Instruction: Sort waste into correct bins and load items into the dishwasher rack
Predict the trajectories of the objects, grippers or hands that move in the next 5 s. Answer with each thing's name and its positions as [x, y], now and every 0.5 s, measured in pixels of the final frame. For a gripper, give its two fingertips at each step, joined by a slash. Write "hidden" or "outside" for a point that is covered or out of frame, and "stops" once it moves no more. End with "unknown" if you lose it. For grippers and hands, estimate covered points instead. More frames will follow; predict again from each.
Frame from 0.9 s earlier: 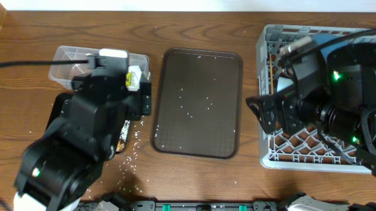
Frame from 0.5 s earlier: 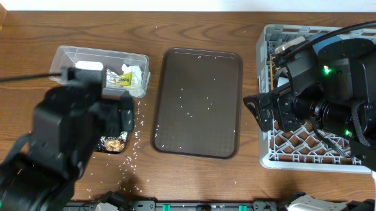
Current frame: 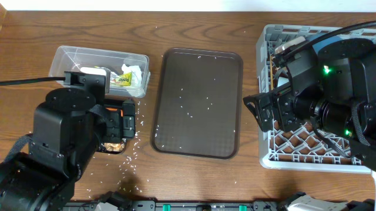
robot's left gripper: [85, 96]/[129, 101] [85, 96]/[129, 101] [85, 96]/[129, 101] [85, 97]/[129, 101] [85, 97]/[129, 101] [85, 97]/[129, 101] [85, 97]/[129, 101] [85, 97]/[129, 101] [73, 71]/[119, 77] [77, 108]/[118, 111] [91, 120]/[127, 122]
robot's right gripper: [247, 100]/[286, 80] [250, 97]/[290, 77] [253, 40]/[301, 13] [267, 93]/[306, 75] [269, 124]/[305, 112] [259, 126]/[291, 116] stops

